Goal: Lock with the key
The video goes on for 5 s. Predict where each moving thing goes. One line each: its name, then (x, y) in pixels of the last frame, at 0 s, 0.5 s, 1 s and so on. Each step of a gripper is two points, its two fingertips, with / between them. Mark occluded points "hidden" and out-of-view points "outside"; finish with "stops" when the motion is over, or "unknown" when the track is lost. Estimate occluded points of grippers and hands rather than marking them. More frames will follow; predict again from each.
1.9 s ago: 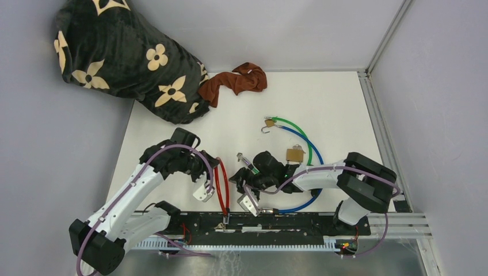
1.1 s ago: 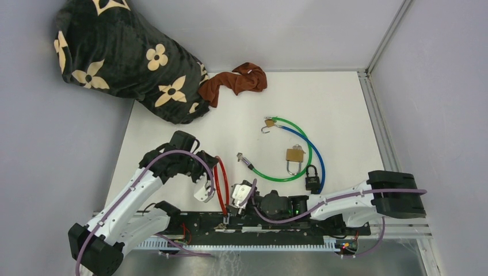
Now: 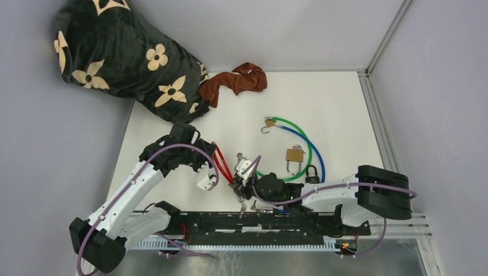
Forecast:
red cable lock: (225, 168) (228, 168) (231, 168) (230, 174) (229, 177) (229, 175) (231, 165) (233, 154) (226, 152) (211, 157) (208, 158)
small silver keys: (242, 205) (251, 197) (260, 189) (263, 189) (263, 190) (264, 188) (266, 180) (268, 171) (262, 167) (249, 168) (240, 168)
robot's left gripper: (215, 150)/(215, 150) (214, 152)/(214, 152) (215, 151)/(215, 171) (218, 166)/(218, 168) (215, 172)/(215, 174) (216, 169)/(216, 173) (219, 162)/(221, 179) (210, 140)/(221, 159) (218, 150)/(226, 168) (222, 153)/(225, 172) (221, 157)/(223, 168)
robot's right gripper: (230, 182)/(233, 177) (233, 174)/(236, 167) (240, 168)/(240, 166) (240, 177)/(241, 174) (245, 186)/(245, 175) (244, 180)/(244, 178) (244, 182)/(244, 179) (245, 168)/(246, 166) (233, 156)/(233, 153) (216, 162)/(215, 159) (214, 160)/(214, 156)

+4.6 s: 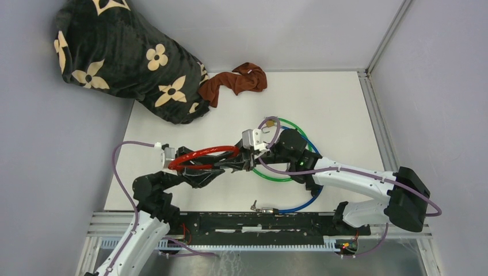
red cable lock: (207, 158) (208, 158) (207, 158) (205, 156) (206, 154) (211, 153) (212, 157) (213, 160) (213, 157) (200, 146) (195, 144)
small silver keys: (246, 168) (238, 168) (233, 169) (230, 169) (231, 168) (237, 166) (241, 168) (242, 170) (243, 170) (233, 158) (220, 162)
robot's left gripper: (222, 157)/(224, 168) (221, 156)/(223, 166) (220, 153)/(223, 163) (218, 149)/(221, 158) (218, 149)/(221, 158) (220, 149)/(223, 157) (219, 147)/(222, 153) (212, 141)/(213, 142) (204, 138)/(206, 139) (191, 130)/(192, 130) (187, 131)/(188, 131)
robot's right gripper: (215, 161)/(214, 158) (215, 162)/(214, 154) (218, 167)/(218, 149) (230, 172)/(230, 158) (226, 169)/(226, 166) (234, 164)/(234, 164) (239, 162)/(239, 162) (242, 166)/(242, 166) (241, 165)/(241, 165) (257, 184)/(257, 184) (236, 179)/(241, 155)

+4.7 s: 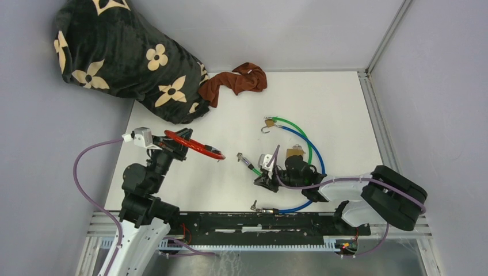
red cable lock: (194, 145) (196, 144) (198, 144) (201, 142) (205, 142) (214, 146) (222, 150) (226, 147) (231, 144) (240, 146) (240, 144)
small silver keys: (221, 159) (220, 165) (219, 169) (212, 173) (205, 175) (196, 172) (187, 169) (179, 174) (186, 178) (208, 178) (208, 185)
robot's left gripper: (189, 127)/(190, 128) (188, 133)/(189, 133) (191, 135)/(193, 135) (205, 139)/(216, 153) (210, 143)/(215, 151) (193, 135)/(202, 136) (185, 137)/(195, 140) (185, 137)/(196, 141) (196, 146)/(209, 161) (203, 152)/(213, 169) (215, 161)/(219, 176)
robot's right gripper: (254, 182)/(255, 181) (220, 173)/(227, 147) (218, 149)/(219, 148) (225, 143)/(225, 142) (229, 143)/(229, 141) (234, 144)/(234, 143) (239, 157)/(242, 145) (236, 149)/(237, 148) (245, 131)/(245, 129) (251, 135)/(250, 133) (250, 132)/(250, 130)

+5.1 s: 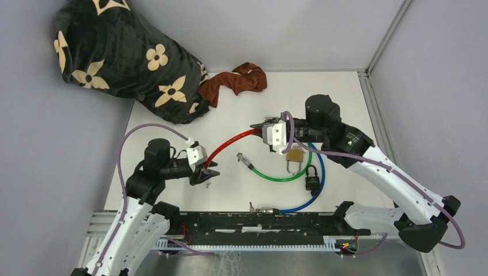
red cable lock: (240, 141) (241, 141) (248, 154) (250, 159) (254, 157) (251, 152) (243, 146) (241, 143) (242, 143) (234, 132) (234, 127)
small silver keys: (207, 183) (207, 175) (191, 178) (192, 181) (209, 189) (208, 182) (207, 173) (207, 169) (206, 170) (212, 180) (227, 183)
robot's left gripper: (218, 165)/(220, 172) (213, 154)/(215, 156) (210, 147)/(212, 148) (212, 156)/(214, 158) (215, 159)/(219, 168) (222, 163)/(223, 165) (215, 147)/(216, 149) (214, 146)/(215, 147) (213, 146)/(214, 147) (217, 153)/(218, 154) (225, 165)/(226, 172)
robot's right gripper: (251, 129)/(251, 127) (255, 136)/(256, 131) (256, 154)/(260, 141) (263, 152)/(263, 151) (257, 148)/(257, 147) (251, 143)/(251, 142) (258, 145)/(262, 133) (269, 158)/(275, 149) (268, 157)/(272, 152) (266, 129)/(267, 128) (266, 105)/(266, 104)

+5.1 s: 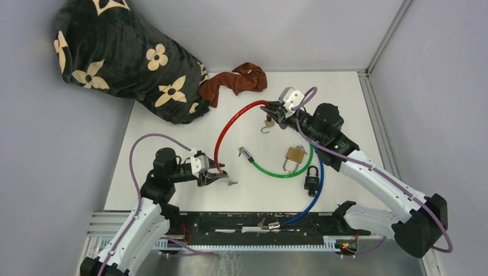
red cable lock: (235, 127) (233, 122) (218, 121) (188, 126) (176, 128) (172, 128) (166, 128) (144, 126) (134, 118) (141, 128) (146, 137)
small silver keys: (231, 182) (229, 175) (227, 165) (220, 148) (218, 147) (211, 144) (205, 141) (200, 138) (197, 134) (196, 138) (197, 145)
robot's left gripper: (225, 166)/(227, 174) (226, 174)/(226, 175) (216, 141)/(217, 141) (192, 133)/(192, 134) (187, 135)/(187, 135) (184, 136)/(184, 136) (172, 133)/(173, 133) (165, 132)/(165, 133) (163, 134)/(164, 135) (166, 137)/(166, 137) (174, 141)/(175, 142)
robot's right gripper: (263, 103)/(264, 103) (259, 99)/(259, 99) (240, 105)/(241, 104) (209, 119)/(210, 118) (204, 121)/(204, 120) (202, 121)/(203, 120) (197, 121)/(197, 120) (179, 135)/(181, 125) (175, 140)/(175, 121) (179, 145)/(176, 133) (181, 151)/(179, 142)

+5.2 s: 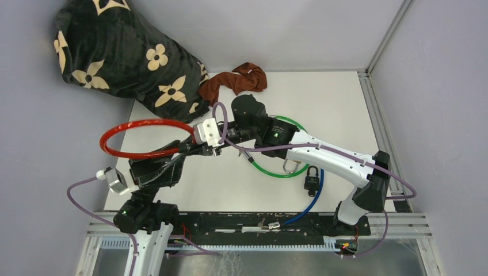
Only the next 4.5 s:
red cable lock: (147, 139) (155, 156) (155, 156) (155, 156) (154, 156) (152, 154) (149, 148) (147, 142) (149, 132) (150, 125)
small silver keys: (197, 147) (205, 149) (206, 146) (207, 145) (207, 145) (207, 145) (205, 143) stops
robot's left gripper: (177, 139)/(183, 150) (188, 146)/(189, 148) (184, 143)/(186, 146) (182, 141)/(184, 143) (182, 142)/(183, 144) (181, 141)/(183, 143) (181, 141)/(183, 143) (180, 135)/(180, 136) (181, 128)/(182, 129) (179, 130)/(180, 131)
robot's right gripper: (183, 153)/(180, 145) (186, 158)/(183, 150) (189, 161)/(184, 145) (199, 160)/(194, 139) (208, 154)/(203, 123) (210, 153)/(206, 132) (204, 147)/(203, 142) (201, 140)/(201, 140) stops

